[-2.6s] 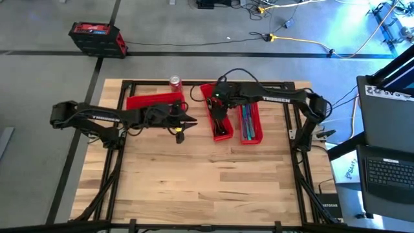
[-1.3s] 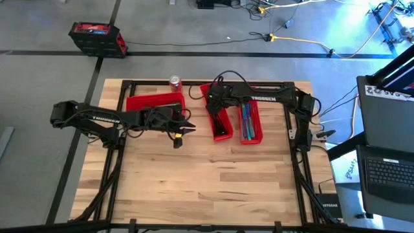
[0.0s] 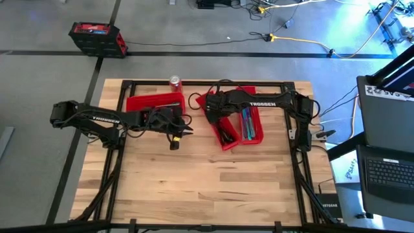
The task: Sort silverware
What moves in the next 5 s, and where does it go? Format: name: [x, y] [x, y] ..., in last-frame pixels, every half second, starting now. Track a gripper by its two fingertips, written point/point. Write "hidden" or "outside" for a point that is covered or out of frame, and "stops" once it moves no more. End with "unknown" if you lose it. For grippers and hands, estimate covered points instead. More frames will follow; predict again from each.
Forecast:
robot's right gripper: [222, 112]/[222, 112] [220, 110]/[220, 110] [223, 111]/[223, 111] [226, 112]/[226, 112] [229, 110]/[229, 110] [228, 111]/[228, 111] [223, 110]/[223, 110] [219, 109]/[219, 109] [223, 110]/[223, 110] [230, 111]/[230, 111] [231, 110]/[231, 110]

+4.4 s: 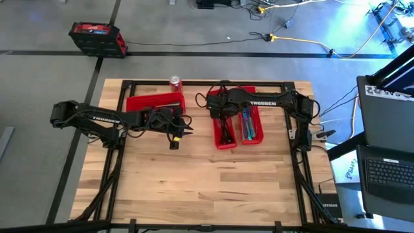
robot's right gripper: [229, 111]/[229, 111] [231, 110]/[231, 110] [231, 110]/[232, 110] [231, 110]/[234, 110] [230, 103]/[233, 103] [211, 102]/[214, 101] [208, 106]/[211, 105] [211, 105]/[214, 104] [209, 108]/[212, 107] [203, 109]/[206, 108] [208, 104]/[210, 101]

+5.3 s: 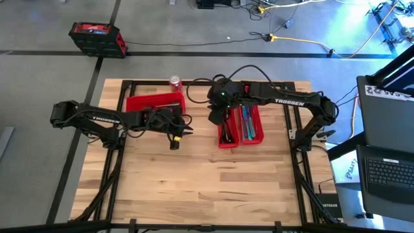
robot's left gripper: [193, 130]/[193, 133] [193, 130]/[193, 133] [193, 129]/[193, 132] [189, 124]/[190, 127] [169, 110]/[171, 117] [161, 106]/[162, 113] [163, 108]/[163, 115] [162, 106]/[162, 113] [161, 109]/[162, 115] [161, 111]/[161, 114] [162, 113]/[162, 114]
robot's right gripper: [208, 107]/[209, 103] [210, 112]/[211, 108] [216, 114]/[217, 111] [221, 118]/[222, 115] [215, 115]/[217, 111] [219, 112]/[221, 109] [226, 114]/[227, 111] stops

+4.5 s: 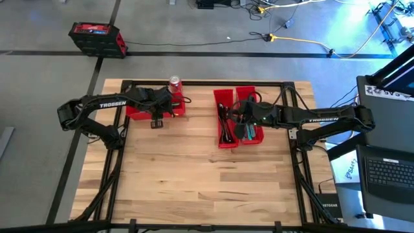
red tray with iridescent forks: [156, 106] [156, 106] [156, 106] [156, 106] [157, 108] [160, 113] [163, 118] [167, 120] [173, 119] [180, 118] [189, 119]
robot's left gripper: [161, 111]/[161, 114] [162, 113]/[162, 114] [164, 109]/[164, 116] [163, 111]/[164, 118] [164, 114]/[164, 114] [167, 120]/[167, 120] [169, 128]/[169, 128] [168, 134]/[168, 134] [171, 131]/[171, 131] [175, 126]/[175, 126] [183, 128]/[183, 128]
robot's right gripper: [226, 115]/[228, 112] [225, 115]/[227, 112] [225, 115]/[227, 112] [225, 115]/[227, 112] [222, 111]/[224, 108] [221, 111]/[222, 108] [221, 104]/[222, 101] [223, 95]/[224, 92] [222, 99]/[223, 96] stops

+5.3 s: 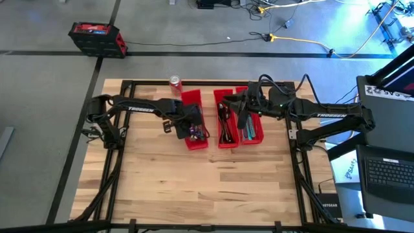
red tray with iridescent forks: [195, 120] [195, 120] [198, 119] [201, 119] [203, 119] stops
robot's left gripper: [188, 127]/[188, 127] [189, 127]/[189, 127] [192, 127]/[192, 127] [195, 128]/[195, 128] [197, 127]/[197, 128] [197, 129]/[197, 129] [197, 130]/[196, 130] [196, 129]/[195, 129] [198, 126]/[193, 128] [198, 124]/[193, 126] [200, 119]/[195, 123]

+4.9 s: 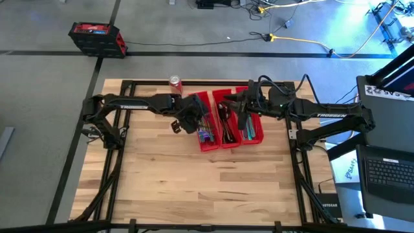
robot's left gripper: [201, 121]/[196, 124] [190, 108]/[188, 115] [183, 116]/[184, 121] [188, 113]/[189, 119] [190, 109]/[191, 115] [195, 112]/[196, 118] [198, 111]/[199, 117] [199, 109]/[199, 115] [192, 110]/[193, 116] [186, 105]/[186, 112] [183, 109]/[182, 116]
robot's right gripper: [222, 100]/[223, 97] [222, 100]/[223, 97] [222, 100]/[223, 97] [222, 100]/[223, 97] [222, 100]/[223, 97] [222, 99]/[223, 96] [222, 98]/[223, 95] [222, 99]/[223, 96] [221, 103]/[222, 99] [221, 103]/[222, 100] [221, 109]/[222, 105]

